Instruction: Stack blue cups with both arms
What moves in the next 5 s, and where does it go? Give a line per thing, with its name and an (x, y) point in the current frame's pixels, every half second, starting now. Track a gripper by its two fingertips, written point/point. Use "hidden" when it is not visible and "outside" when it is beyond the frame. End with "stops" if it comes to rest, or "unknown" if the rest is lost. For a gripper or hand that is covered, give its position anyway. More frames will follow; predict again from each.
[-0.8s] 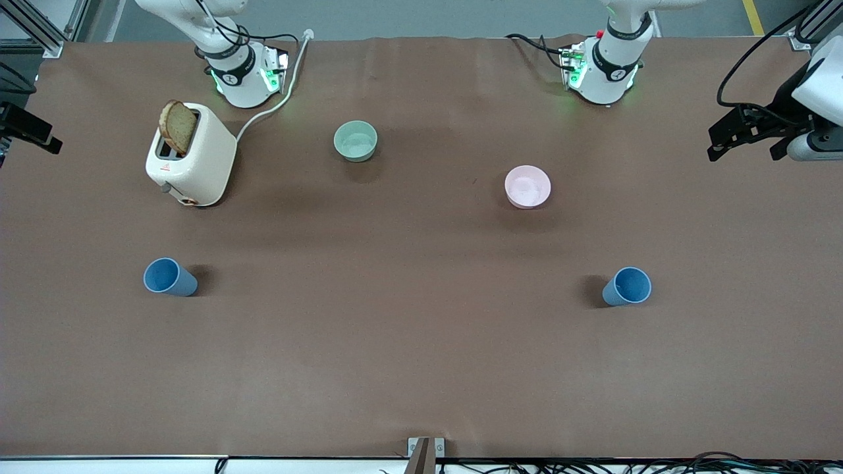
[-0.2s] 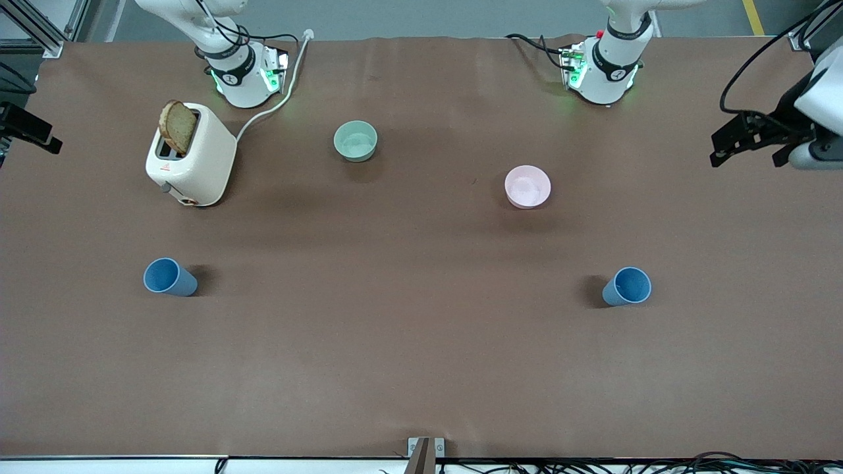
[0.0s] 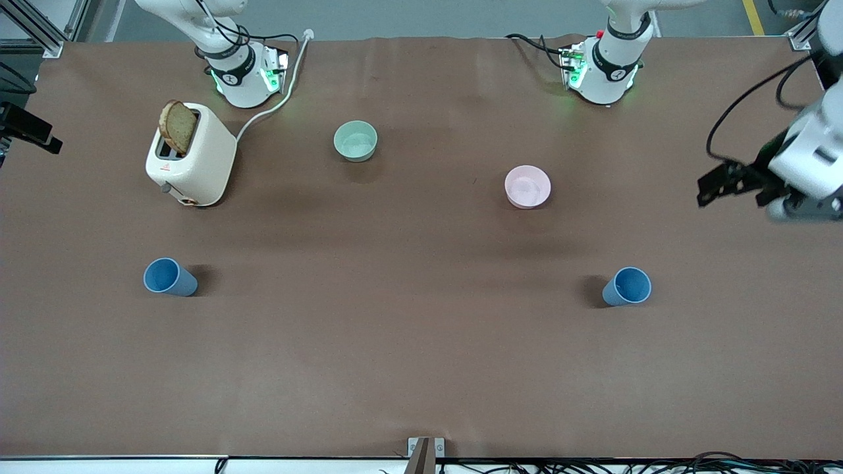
blue cup: (169, 276) (169, 276) (169, 276) (169, 276) (169, 276) (169, 276) (165, 279) (165, 282) (234, 267) (367, 231) (428, 219)
blue cup: (627, 287) (627, 287) (627, 287) (627, 287) (626, 287) (547, 270) (454, 249) (426, 246) stops
robot's left gripper: (702, 200)/(757, 200) (657, 267)/(702, 267) (643, 283)/(670, 283) (636, 286)/(653, 286) (643, 288)/(644, 288) (572, 273)/(574, 273) (459, 240)/(461, 240) (437, 241)/(439, 241) (444, 263)/(472, 256) (611, 275)/(661, 266) (713, 205)/(774, 198)
robot's right gripper: (2, 140)/(58, 148) (22, 172)/(74, 180) (81, 256)/(123, 260) (115, 277)/(153, 280) (119, 278)/(156, 279) (136, 281)/(160, 282) (149, 283)/(151, 283) (127, 284)/(129, 284) (201, 274)/(203, 275) (351, 228)/(353, 228) (413, 215)/(415, 215)

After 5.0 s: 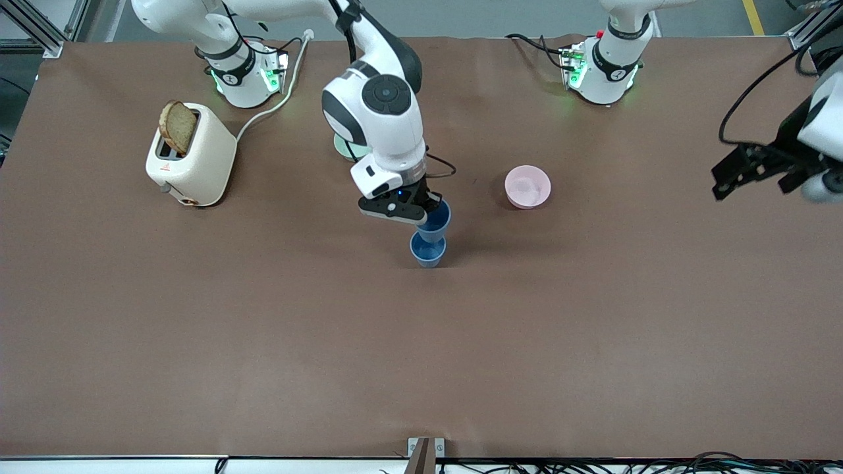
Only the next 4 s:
blue cup: (432, 219) (431, 228) (430, 231) (430, 234) (427, 243) stops
robot's left gripper: (716, 198)/(777, 192) (711, 159)/(771, 151) (710, 156)/(769, 151) (707, 149)/(766, 145) stops
robot's right gripper: (413, 217)/(415, 217) (411, 225)/(413, 226) (411, 230)/(414, 230) (412, 233)/(414, 233) (411, 235)/(415, 236) (406, 236)/(419, 239) (292, 237)/(333, 255) (93, 186)/(142, 206) (8, 148)/(61, 161)

